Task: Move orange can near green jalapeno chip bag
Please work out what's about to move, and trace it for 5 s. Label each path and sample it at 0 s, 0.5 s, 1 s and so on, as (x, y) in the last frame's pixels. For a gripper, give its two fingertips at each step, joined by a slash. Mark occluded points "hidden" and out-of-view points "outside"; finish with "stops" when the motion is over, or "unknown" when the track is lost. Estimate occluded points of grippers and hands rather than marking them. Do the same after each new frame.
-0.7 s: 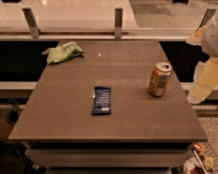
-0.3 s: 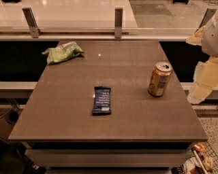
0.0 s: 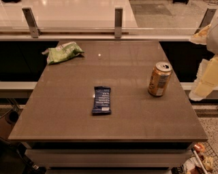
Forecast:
orange can: (160, 79) (160, 79) (160, 79) (160, 79) (160, 79) (158, 79) (157, 79) (154, 81) (152, 82) (152, 82) (149, 79)
robot gripper: (192, 98)/(190, 39) (192, 94)/(195, 42) (184, 93)/(191, 46) (173, 93)/(183, 50) (161, 94)/(174, 55) (155, 94)/(167, 59) (149, 93)/(161, 62) (144, 90)/(154, 67) (143, 85)/(151, 68) (142, 84)/(150, 68) (139, 81)/(147, 65)

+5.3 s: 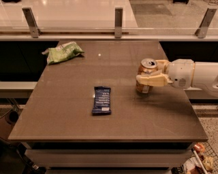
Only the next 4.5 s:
orange can: (146, 76) (136, 65) (125, 58) (114, 54) (104, 51) (94, 49) (83, 49) (74, 51) (69, 54) (68, 55)
robot gripper: (137, 78)/(145, 63) (126, 67)/(134, 53) (114, 59)/(123, 46) (104, 54)/(113, 42) (94, 52)/(102, 40) (83, 50)/(91, 38) (73, 50)/(81, 38) (64, 52)/(72, 40) (60, 54)/(67, 43) (58, 55)/(66, 44)

